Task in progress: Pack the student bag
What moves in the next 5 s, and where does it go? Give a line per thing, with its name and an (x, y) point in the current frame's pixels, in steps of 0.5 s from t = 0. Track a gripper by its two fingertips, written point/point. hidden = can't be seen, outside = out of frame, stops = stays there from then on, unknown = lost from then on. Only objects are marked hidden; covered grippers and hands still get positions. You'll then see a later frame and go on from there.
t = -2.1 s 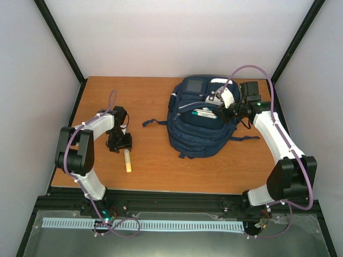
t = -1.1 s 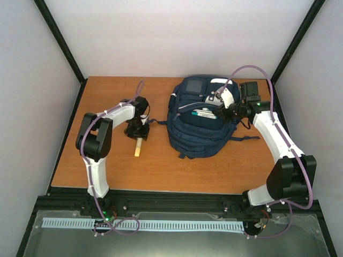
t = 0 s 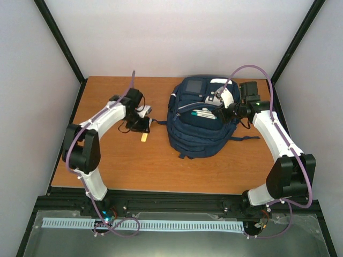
yellow highlighter: (147, 130) (173, 118) (191, 121) hidden hidden hidden hidden hidden hidden hidden hidden
robot's left gripper: (145, 132)/(149, 133) (172, 119)/(175, 122) (191, 119)/(191, 123) (203, 114)/(203, 119) (200, 108)/(201, 120) (174, 102)/(183, 117) (165, 119)/(174, 120) (170, 121)/(176, 122) (170, 121)/(175, 123) (172, 126)/(177, 128) (170, 130)/(174, 132)
robot's right gripper: (212, 112)/(213, 112) (213, 110)/(213, 110) (212, 110)/(212, 110) (212, 110)/(212, 110) (212, 110)/(213, 109) (213, 115)/(214, 115) (214, 127)/(215, 125) (212, 143)/(214, 134) (202, 127)/(205, 120) stops

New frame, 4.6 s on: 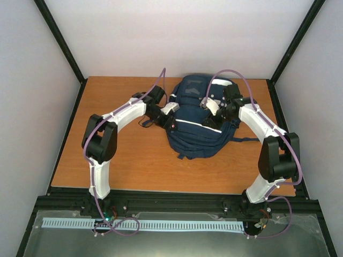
robot's left gripper: (171, 127)/(177, 130) (172, 130)/(174, 131) (172, 130)/(176, 132) (170, 131)/(177, 135) (173, 134)/(176, 136) (174, 133)/(175, 133) (183, 141)/(183, 141) (185, 151)/(185, 151) (191, 152)/(193, 153) (175, 141)/(180, 142) (176, 129)/(184, 129)
robot's right gripper: (202, 125)/(205, 121) (202, 122)/(204, 118) (203, 126)/(205, 123) (203, 126)/(205, 124) (203, 126)/(206, 123) (204, 126)/(206, 123) (205, 129)/(207, 127) (203, 133)/(205, 132) (199, 132)/(200, 132) (203, 124)/(206, 122) (202, 142)/(204, 140)

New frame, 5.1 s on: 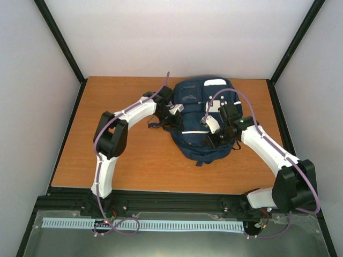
robot's left gripper: (178, 131)/(184, 131) (186, 133)/(189, 132) (193, 132)/(193, 132) (194, 130)/(195, 130) (194, 131)/(195, 131) (192, 137)/(197, 136) (196, 135)/(197, 135) stops
robot's right gripper: (202, 143)/(204, 142) (202, 144)/(204, 143) (201, 146)/(204, 143) (204, 147)/(208, 144) (205, 147)/(207, 145) (207, 147)/(209, 145) (209, 152)/(211, 150) (210, 146)/(212, 143) (209, 148)/(212, 145) (211, 145)/(211, 145) (226, 146)/(226, 145)

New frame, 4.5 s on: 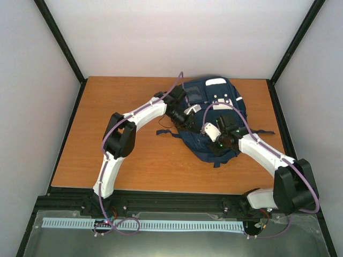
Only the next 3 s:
robot's left gripper: (199, 133)/(200, 133) (197, 133)/(198, 133) (193, 137)/(194, 137) (192, 137)/(193, 138) (184, 138)/(190, 139) (167, 108)/(179, 115) (117, 84)/(138, 87)
robot's right gripper: (211, 145)/(211, 145) (227, 146)/(227, 145) (241, 147)/(242, 146) (246, 136)/(247, 136) (252, 118)/(254, 117) (252, 89)/(270, 84) (256, 90)/(278, 92)

